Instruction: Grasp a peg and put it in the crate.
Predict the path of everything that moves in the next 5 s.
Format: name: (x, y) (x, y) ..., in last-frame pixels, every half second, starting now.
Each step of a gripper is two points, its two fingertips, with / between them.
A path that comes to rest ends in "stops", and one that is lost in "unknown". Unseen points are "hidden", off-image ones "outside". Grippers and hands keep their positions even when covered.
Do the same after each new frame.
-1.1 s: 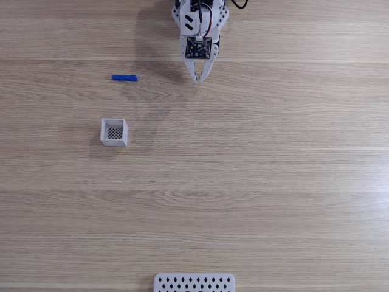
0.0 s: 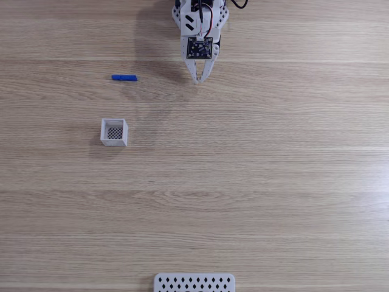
blue peg: (125, 78) (125, 78) (125, 78) (125, 78) (125, 78) (125, 78) (125, 78) (125, 77) (125, 77) (121, 82) (113, 94)
gripper: (198, 79)/(198, 79) (198, 79)/(198, 79) (199, 79)/(199, 79) (199, 79)/(199, 79) (199, 79)/(199, 79) (173, 67)/(173, 67) (134, 66)/(134, 66) (130, 73)/(128, 81) (130, 68)/(127, 78) (132, 70)/(130, 78) (127, 74)/(128, 76)

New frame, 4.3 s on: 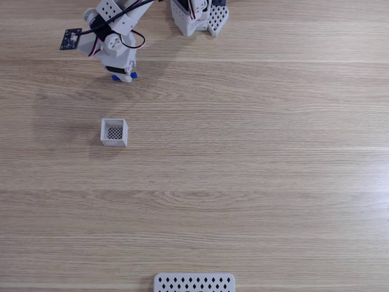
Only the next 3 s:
blue peg: (125, 77) (116, 89) (108, 101) (108, 123) (112, 127) (108, 128) (112, 127)
gripper: (133, 69)/(130, 78) (133, 69)/(133, 71) (109, 87)/(111, 88) (111, 123)/(113, 124) (115, 127)/(117, 128) (110, 128)/(113, 129) (107, 127)/(115, 132)

